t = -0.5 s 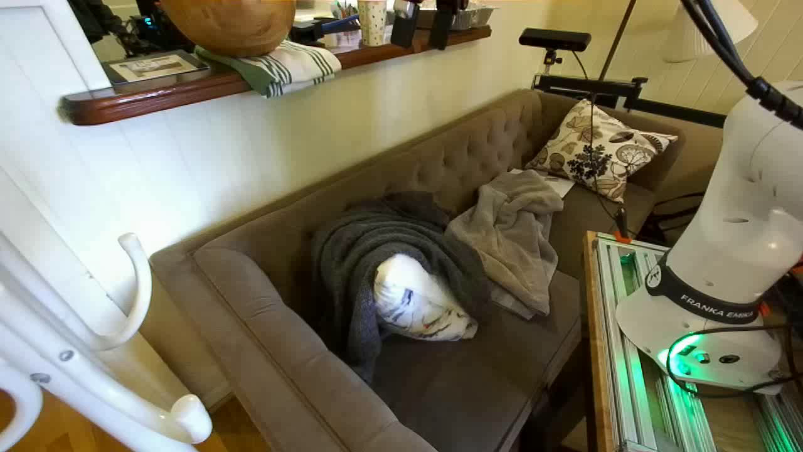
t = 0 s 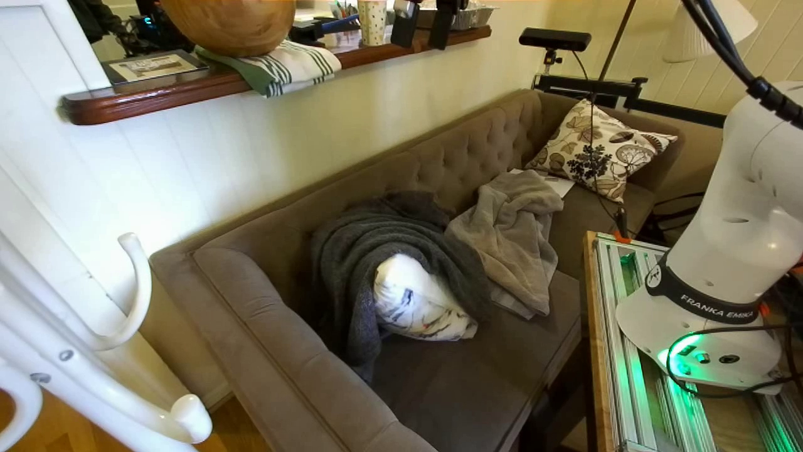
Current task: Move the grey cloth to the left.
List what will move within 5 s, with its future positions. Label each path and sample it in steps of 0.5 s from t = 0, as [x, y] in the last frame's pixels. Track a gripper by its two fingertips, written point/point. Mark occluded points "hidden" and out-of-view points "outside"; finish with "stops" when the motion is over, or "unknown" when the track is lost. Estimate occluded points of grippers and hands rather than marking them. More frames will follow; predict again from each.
gripper: [435, 46]/[401, 45] [445, 60]/[407, 55] [458, 112]/[419, 110] [467, 156]/[429, 159] [464, 154]/[426, 156] [461, 172]/[429, 170] [452, 187]/[423, 183] [448, 188]/[420, 183] [435, 199]/[409, 191] [425, 211]/[408, 205] [416, 216]/[411, 215]

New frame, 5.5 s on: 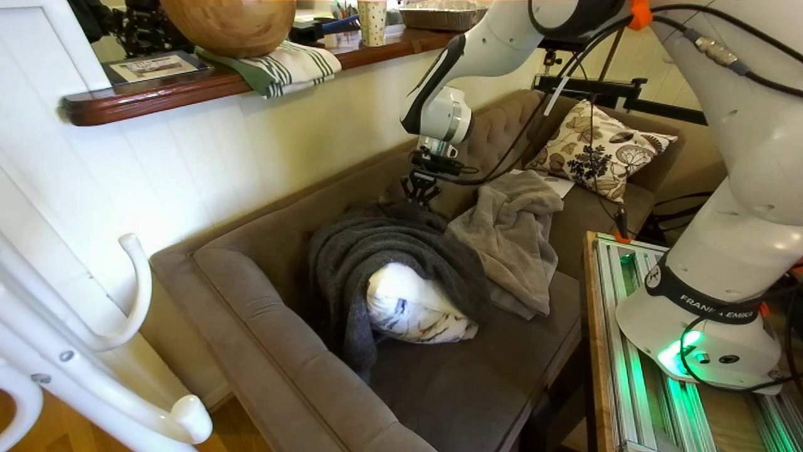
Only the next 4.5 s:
dark grey cloth: [386, 260] [389, 276] [391, 278] [389, 284] [387, 291] stops
white pillow with blue pattern: [400, 289] [392, 311] [393, 313] [391, 314] [391, 321] stops
gripper: [415, 211]/[412, 211] [421, 205]/[418, 204] [425, 204]/[422, 203] [404, 222]/[401, 221] [376, 257]/[374, 258] [380, 290]/[378, 291] [407, 268]/[404, 267] [422, 214]/[411, 210] [425, 197]/[407, 199] unknown

